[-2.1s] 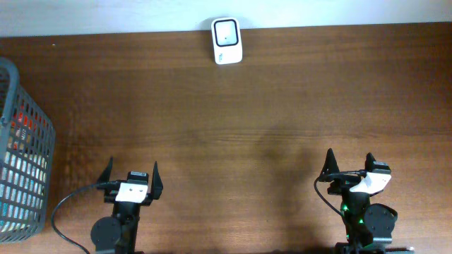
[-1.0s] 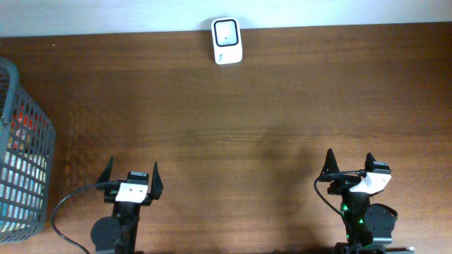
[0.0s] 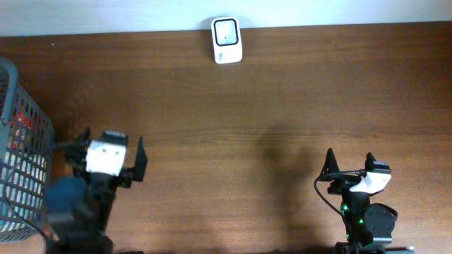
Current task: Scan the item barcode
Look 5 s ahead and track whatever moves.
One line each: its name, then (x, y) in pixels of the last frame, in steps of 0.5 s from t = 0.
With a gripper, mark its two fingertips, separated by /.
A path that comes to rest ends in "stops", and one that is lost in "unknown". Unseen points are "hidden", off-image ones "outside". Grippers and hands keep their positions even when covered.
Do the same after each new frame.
cream and blue snack bag: (21, 187) hidden (21, 187) (21, 187) (12, 180) (106, 159) (199, 138) stops
orange spaghetti packet: (20, 138) hidden (20, 138) (20, 138) (20, 138) (20, 138) (20, 138) hidden (20, 138) (17, 136) (11, 131)
robot's left gripper: (94, 128)/(141, 138) (72, 34)/(124, 50) outside outside/(6, 178) outside (35, 77)/(35, 77) (183, 122)/(204, 130) outside outside/(16, 149) outside/(19, 153) (7, 162)/(8, 162)

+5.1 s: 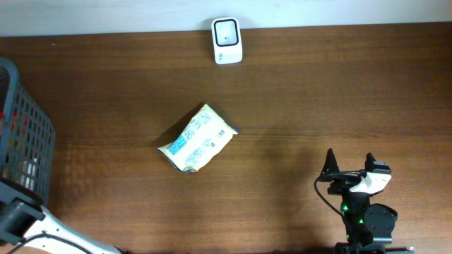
cream and blue snack bag: (198, 139) (198, 139) (201, 142) (205, 148) (205, 148) (205, 148) (205, 148) (206, 149) stops
orange spaghetti packet: (11, 131) hidden (132, 84) (189, 132) (186, 131) stops
white tube with gold cap: (27, 176) (31, 180) hidden (29, 188) (29, 188) (29, 188) (31, 185) (73, 173) (131, 158) (188, 144) (196, 142)
robot's left gripper: (6, 162)/(8, 162) outside (162, 97)/(163, 97) (147, 91)/(182, 92) outside (3, 205)/(27, 181) (22, 199)/(38, 183) outside (111, 90)/(112, 90) (186, 130)/(210, 135) outside/(10, 67)

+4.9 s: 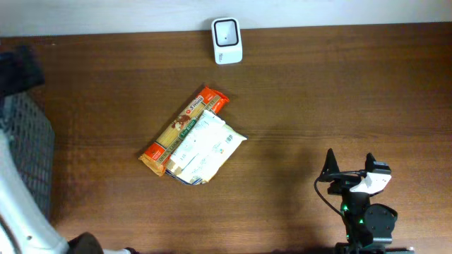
mint green wipes packet: hidden hidden hidden hidden hidden hidden (153, 87) (198, 116) stops
robot's left gripper: outside/(40, 57) outside outside/(7, 142) outside/(5, 138) outside outside (162, 113)/(162, 113) (151, 89)/(185, 99) outside outside outside

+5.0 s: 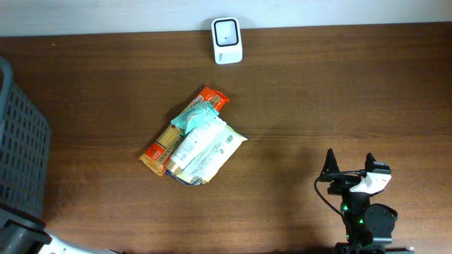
small teal tissue pack: hidden hidden hidden hidden hidden hidden hidden hidden (127, 104) (186, 134) (188, 136)
robot's left gripper: outside/(1, 202) outside (146, 129)/(146, 129) (120, 98)/(156, 96) outside outside/(0, 175) outside outside (109, 92)/(116, 91) (182, 132)/(206, 135) (165, 99)/(196, 106)

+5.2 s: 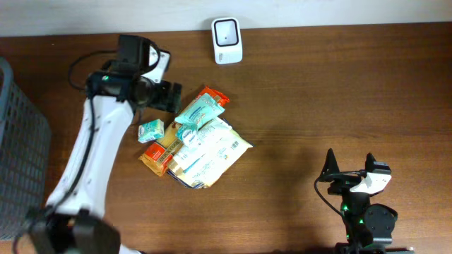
mint green wipes packet: (201, 111) (201, 111) (201, 111) (201, 111) (200, 112) (203, 115) (228, 116) (252, 116) (271, 118) (278, 118) (283, 116)
robot's left gripper: (142, 88)/(178, 97) (64, 87)/(116, 92) (46, 95)/(100, 94) (48, 99)/(101, 98) stops
robot's right gripper: (331, 150)/(367, 154) (331, 150)/(368, 154) (332, 150)/(368, 153) (313, 124)/(349, 112) (216, 85)/(237, 79) (195, 105)/(217, 111) (198, 108)/(199, 108) (234, 97)/(234, 97) (253, 118)/(258, 115) (276, 114)/(296, 115) (277, 125)/(277, 125)

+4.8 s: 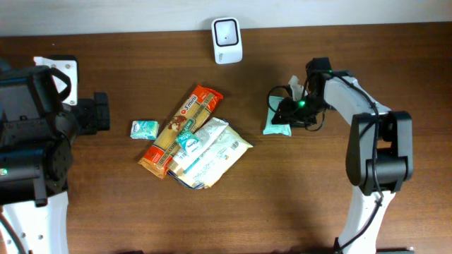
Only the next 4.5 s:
mint green wipes packet: (278, 116) (290, 117) (275, 113) (263, 119) (267, 118) (291, 107) (294, 109) (300, 111) (306, 112) (306, 111)
robot's right gripper: (274, 124)/(284, 125) (295, 123)/(295, 123) (243, 135)/(257, 124) (260, 104)/(281, 105) (254, 111)/(254, 111) (272, 101)/(272, 101) (279, 109)/(293, 103) (288, 113)/(289, 113) (306, 98)/(321, 102) (303, 119)/(303, 119)

